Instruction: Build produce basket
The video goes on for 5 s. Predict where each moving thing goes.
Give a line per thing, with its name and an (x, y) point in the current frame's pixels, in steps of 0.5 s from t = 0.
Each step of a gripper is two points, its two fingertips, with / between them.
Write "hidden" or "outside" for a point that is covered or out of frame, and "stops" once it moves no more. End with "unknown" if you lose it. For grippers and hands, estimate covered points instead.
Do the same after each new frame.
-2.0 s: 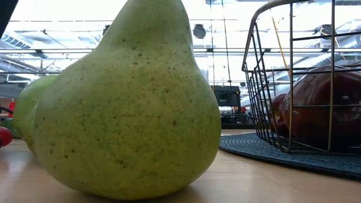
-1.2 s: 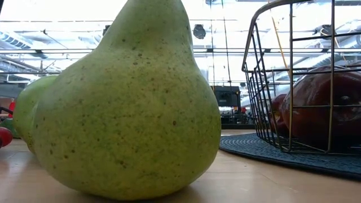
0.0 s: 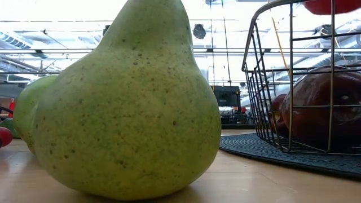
bright red apple: (333, 1) (359, 26) hidden hidden hidden hidden hidden hidden hidden hidden hidden
dark red apple: (328, 107) (328, 107) (328, 107) (319, 106) stops

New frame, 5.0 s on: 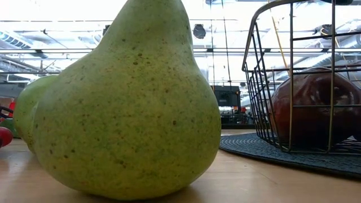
speckled green pear: (131, 104) (131, 104) (124, 104) (131, 102) (133, 102) (129, 103) (138, 99) (234, 3) hidden hidden hidden
robot's left gripper: outside (169, 2)/outside (168, 7)/outside (175, 6)/outside (156, 1)/outside outside outside outside outside outside outside

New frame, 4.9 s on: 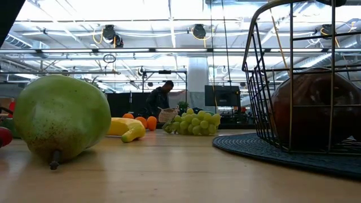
speckled green pear: hidden (271, 2) (305, 9) (331, 25) (345, 58) (357, 100) (358, 104) stops
robot's left gripper: outside outside outside outside (326, 17)/(327, 15) (323, 32)/(334, 18) (267, 11)/outside (183, 40)/(189, 31) (161, 63)/(167, 56) (144, 18)/outside outside
robot's right gripper: outside outside outside outside outside outside outside outside outside (286, 7)/(286, 7) (271, 11)/(271, 11)

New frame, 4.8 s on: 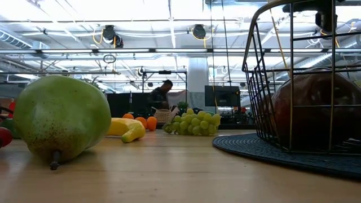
robot's left gripper: outside outside (101, 23)/(94, 10) (112, 33)/(105, 22) (108, 17)/(98, 2) (94, 4)/outside outside outside (98, 1)/outside (96, 4)/outside (102, 9)/(101, 1)
robot's right gripper: (281, 11)/(281, 11) (254, 22)/(254, 22) (236, 27)/(236, 27) (235, 11)/(235, 11) (224, 17)/(224, 17) outside outside outside (109, 38)/(127, 58) (101, 43)/(112, 62) (73, 48)/(91, 72)

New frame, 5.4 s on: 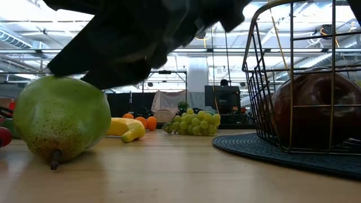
glossy green pear with brown stem: (61, 118) (65, 118) (67, 117) (71, 82) (78, 78) (132, 29) (188, 0) hidden hidden (319, 0) (323, 1)
robot's right gripper: (73, 65)/(89, 86) (73, 83)/(89, 98) (77, 83)/(90, 96) (82, 52)/(93, 71) (89, 42)/(99, 66) outside/(135, 13) outside outside outside outside outside

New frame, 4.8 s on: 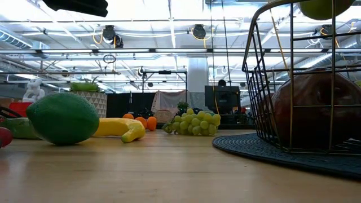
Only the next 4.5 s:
glossy green pear with brown stem: (325, 1) (320, 1) (319, 3) (315, 21) (318, 43) (321, 66) (323, 75) stops
robot's left gripper: (108, 14)/(108, 7) (108, 14)/(108, 7) (108, 14)/(108, 7) (108, 14)/(108, 7) (108, 14)/(108, 7) (109, 17)/(109, 10) (113, 30)/(115, 22) (123, 39)/(125, 34) (132, 59)/(135, 55) (112, 87)/(108, 89)
robot's right gripper: outside outside outside outside/(285, 21) (311, 26)/(290, 50) outside outside outside outside outside

